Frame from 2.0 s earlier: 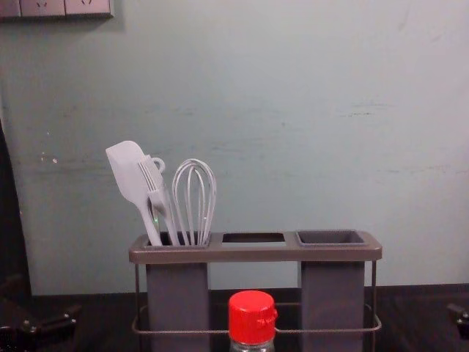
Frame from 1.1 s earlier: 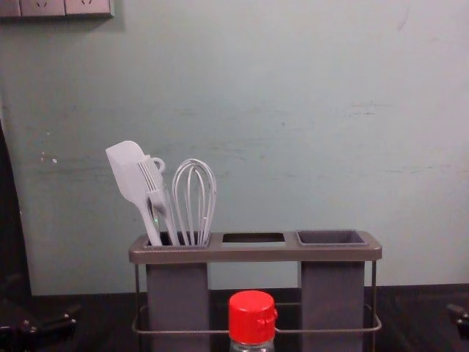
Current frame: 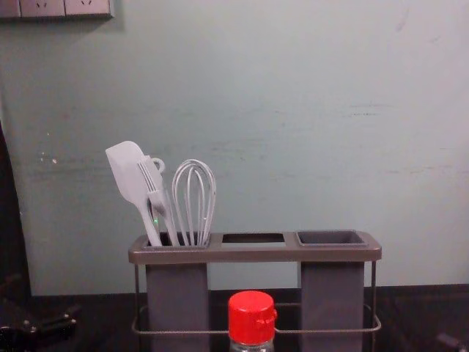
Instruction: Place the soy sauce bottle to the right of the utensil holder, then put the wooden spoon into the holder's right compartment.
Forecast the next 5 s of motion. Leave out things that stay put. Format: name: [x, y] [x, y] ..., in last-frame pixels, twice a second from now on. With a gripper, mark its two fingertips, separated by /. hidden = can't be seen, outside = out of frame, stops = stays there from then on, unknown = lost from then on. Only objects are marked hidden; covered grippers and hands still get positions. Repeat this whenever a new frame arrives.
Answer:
soy sauce bottle with red cap: [252, 324] [252, 324] [252, 324] [252, 324] [252, 324] [253, 323] [286, 309] [398, 304] [440, 300] [435, 297] [425, 295]
robot's right gripper: [450, 343]/outside outside/[443, 301] outside/[361, 301] [223, 343]/[293, 291] [200, 340]/[261, 297] [219, 329]/[248, 309] [243, 287]/[272, 270] [374, 263]/[399, 251] [451, 261]/outside [430, 239]/[450, 231] [411, 235]/[430, 230]

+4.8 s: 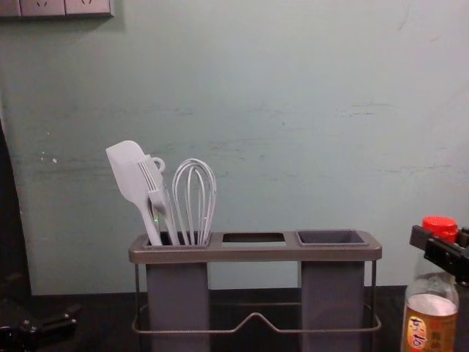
soy sauce bottle with red cap: [432, 295] [415, 296] [409, 296] [405, 296] stops
robot's right gripper: [417, 235]/[436, 230] [403, 238]/[422, 234] [394, 241]/[421, 236] [394, 198]/[447, 186] [358, 188]/[415, 168] [295, 282]/[352, 253] outside/[320, 318] [265, 350]/[323, 314] outside/[315, 339] outside outside

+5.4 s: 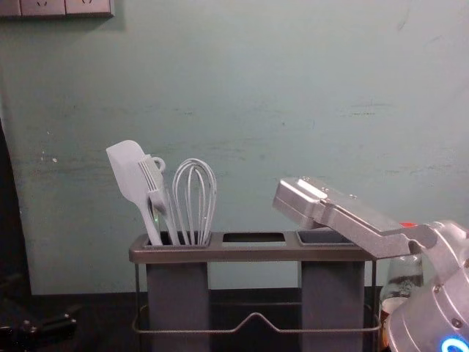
wooden spoon: hidden hidden hidden hidden hidden hidden [348, 310] [368, 282] [365, 275] [366, 259] [361, 231]
robot's right gripper: outside outside outside outside outside outside [310, 333]/[361, 295] [325, 286]/[379, 245] [319, 284]/[374, 243] [319, 283]/[374, 241] [308, 210]/[362, 176]

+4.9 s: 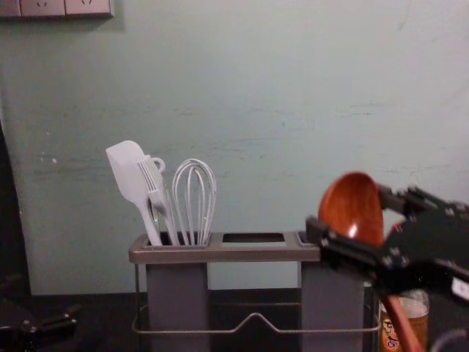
wooden spoon: [366, 246] [344, 159] [329, 105] [326, 111] [331, 139] [334, 165] [334, 179] [331, 195] [314, 208] [295, 210] [295, 210]
robot's right gripper: [314, 234]/[369, 198] [289, 109]/[343, 83] [281, 44]/[334, 24] [288, 55]/[340, 38] [296, 97]/[346, 81] [299, 131]/[348, 115] [303, 155]/[351, 139] [298, 167]/[345, 151] [293, 160]/[350, 139] [314, 63]/[379, 39] [386, 49]/[448, 21]

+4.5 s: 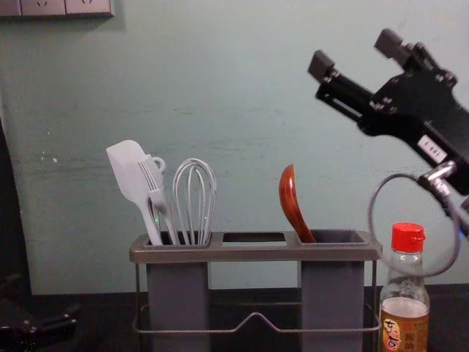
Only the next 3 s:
robot's right gripper: [314, 63]/[379, 39] [386, 49]/[448, 21] [426, 178]/outside [435, 276]/outside [432, 283]/outside stops

